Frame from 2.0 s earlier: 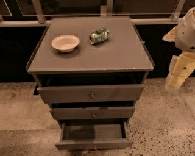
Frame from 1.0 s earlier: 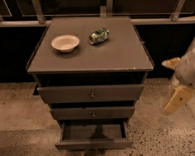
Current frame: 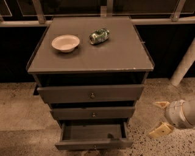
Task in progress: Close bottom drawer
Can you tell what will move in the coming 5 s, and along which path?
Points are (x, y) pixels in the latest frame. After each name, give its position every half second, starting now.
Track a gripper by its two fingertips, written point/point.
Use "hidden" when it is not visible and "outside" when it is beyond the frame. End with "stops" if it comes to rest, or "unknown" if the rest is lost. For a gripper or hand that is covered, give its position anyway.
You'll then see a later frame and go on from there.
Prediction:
robot gripper with yellow fingers: (153, 104)/(148, 136) (150, 111)/(147, 126) (149, 116)/(148, 120) (144, 120)/(144, 123) (140, 124)/(140, 127) (136, 127)/(136, 130) (134, 130)/(134, 133) (134, 134)/(134, 136) (135, 139)/(135, 141) (134, 142)/(134, 144) (130, 143)/(131, 146)

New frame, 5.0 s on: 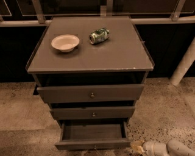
gray wooden drawer with brass knob: (94, 135) (94, 135) (94, 135) (94, 135) (94, 135) (94, 133) (94, 131) (94, 129) (94, 129) (94, 128) (94, 126)
robot gripper with yellow fingers: (130, 143)/(131, 146) (130, 145)/(131, 147) (128, 148)/(129, 150) (125, 148)/(125, 151) (123, 145)/(123, 147) (122, 141)/(123, 143) (122, 139)/(123, 141) (122, 135)/(123, 137) (122, 134)/(123, 136) (123, 129)/(123, 131) (124, 126)/(124, 128)

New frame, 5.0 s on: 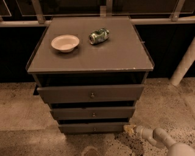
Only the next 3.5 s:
robot gripper with yellow fingers: (124, 126)/(124, 128) (124, 123)/(125, 125) (125, 123)/(125, 125) (125, 124)/(125, 126) (127, 129)/(126, 131) (127, 129)/(125, 132) (129, 128)/(124, 133) (135, 127)/(125, 137)

